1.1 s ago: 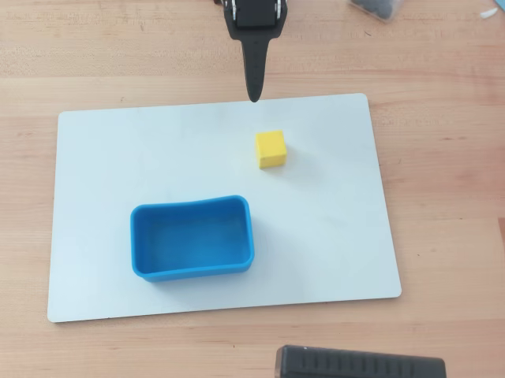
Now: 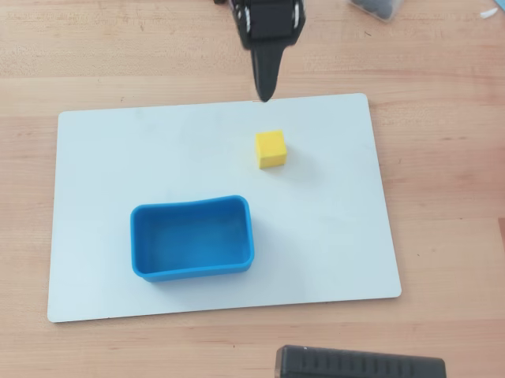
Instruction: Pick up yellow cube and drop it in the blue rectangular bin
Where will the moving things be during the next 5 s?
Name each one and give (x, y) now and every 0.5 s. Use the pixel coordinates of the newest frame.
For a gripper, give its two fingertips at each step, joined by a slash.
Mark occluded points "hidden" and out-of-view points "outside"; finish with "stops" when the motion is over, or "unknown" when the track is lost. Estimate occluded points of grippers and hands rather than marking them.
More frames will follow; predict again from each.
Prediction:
yellow cube: (271, 149) (271, 149) (271, 149) (271, 149) (271, 149) (271, 149) (270, 146) (269, 141) (259, 149) (234, 177) (209, 205)
gripper: (268, 106)/(268, 106) (262, 121)/(262, 121) (275, 126)/(275, 126) (281, 132)/(281, 131) (270, 138)/(271, 110) (272, 137)/(273, 107) (268, 140)/(269, 111) (268, 146)/(268, 129) (270, 139)/(270, 123) (257, 179)/(259, 162) (206, 213)/(211, 196)

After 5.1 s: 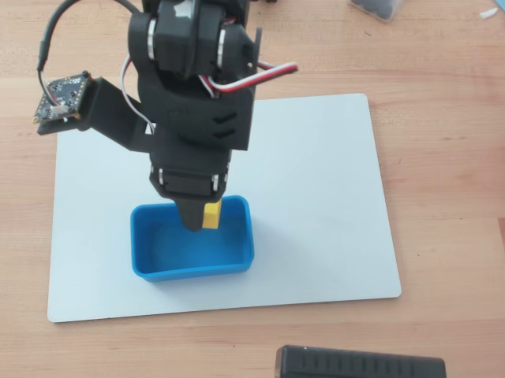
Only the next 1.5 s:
yellow cube: (204, 211) (203, 226) (203, 241) (202, 250)
gripper: (201, 213)/(206, 196) (201, 213)/(211, 185) (235, 164)/(236, 158) (243, 105)/(243, 105)

